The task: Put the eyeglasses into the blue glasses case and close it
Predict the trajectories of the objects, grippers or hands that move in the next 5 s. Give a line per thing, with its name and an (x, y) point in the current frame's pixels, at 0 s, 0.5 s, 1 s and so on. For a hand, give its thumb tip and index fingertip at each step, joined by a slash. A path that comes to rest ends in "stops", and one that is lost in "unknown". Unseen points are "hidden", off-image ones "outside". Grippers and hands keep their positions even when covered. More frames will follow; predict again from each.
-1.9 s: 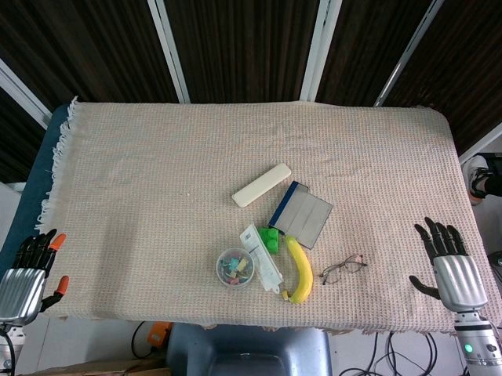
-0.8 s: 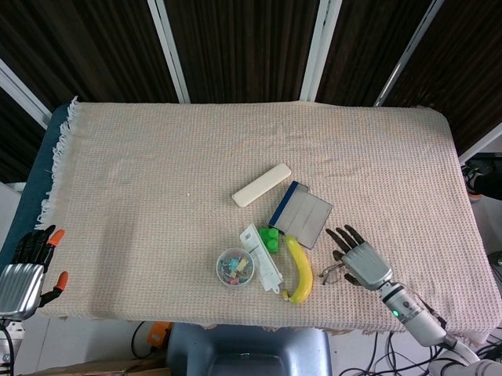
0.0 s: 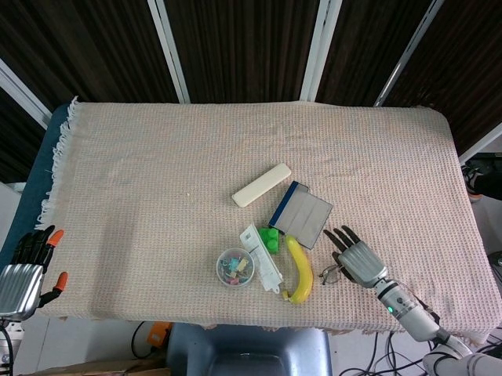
thin-framed eyeglasses: (343, 269) (341, 259) (334, 233) (321, 219) (303, 217) (294, 216) (289, 216) (286, 215) (288, 215) (287, 215) (284, 214)
right robot hand: (340, 268)/(334, 256) (340, 258)/(334, 247) (334, 233)/(328, 223) (320, 217)/(315, 208) (302, 215)/(296, 206) (293, 214)/(288, 205) (289, 213)/(284, 205) (285, 213)/(281, 204) (285, 211)/(278, 199) (282, 211)/(273, 198) (278, 211)/(268, 197)

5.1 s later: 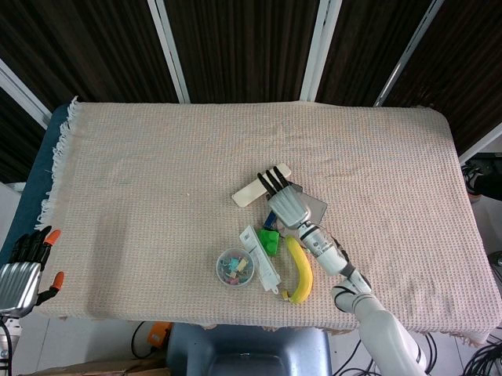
thin-framed eyeglasses: (283, 214) (284, 212) (284, 211) (284, 211) (284, 211) (282, 209) (275, 205) (266, 198) (259, 192) (256, 188) (257, 188)
blue glasses case with grey lining: (296, 215) (296, 215) (296, 215) (296, 215) (294, 215) (291, 213) (284, 207) (274, 200) (266, 194) (261, 189) (261, 189)
long cream-white box: (261, 185) (261, 185) (261, 185) (261, 185) (261, 185) (261, 185) (259, 183) (255, 180) (249, 175) (246, 172) (246, 172)
left robot hand: (61, 273)/(59, 230) (60, 273)/(58, 231) (64, 276)/(63, 233) (69, 275)/(68, 233) (71, 275)/(71, 233) (67, 273)/(67, 232) (66, 273)/(65, 231) (65, 272)/(63, 230) (61, 272)/(59, 229) (58, 270)/(55, 229) (58, 270)/(55, 228)
right robot hand: (277, 211)/(267, 197) (280, 211)/(271, 196) (315, 223)/(303, 209) (325, 233)/(312, 218) (318, 233)/(306, 219) (314, 230)/(302, 217) (307, 221)/(295, 208) (295, 214)/(284, 201) (284, 209)/(274, 196) (276, 199)/(268, 187) (275, 199)/(267, 187)

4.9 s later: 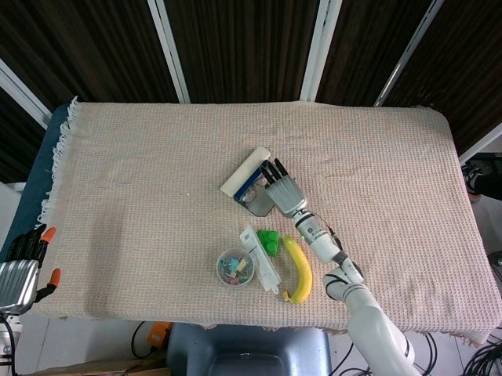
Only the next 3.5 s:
thin-framed eyeglasses: (256, 188) (265, 193) (298, 216) (320, 235) hidden hidden hidden hidden
blue glasses case with grey lining: (261, 189) (269, 194) (302, 215) (323, 234) (325, 239) (322, 234) (321, 230) (321, 230)
left robot hand: (57, 269)/(54, 228) (60, 272)/(58, 229) (64, 276)/(63, 233) stops
right robot hand: (275, 198)/(266, 186) (284, 204)/(276, 194) (321, 227)/(312, 216) (340, 246)/(331, 234) (332, 241)/(322, 225) (324, 234)/(314, 217) (320, 225)/(306, 205) (340, 239)/(327, 201)

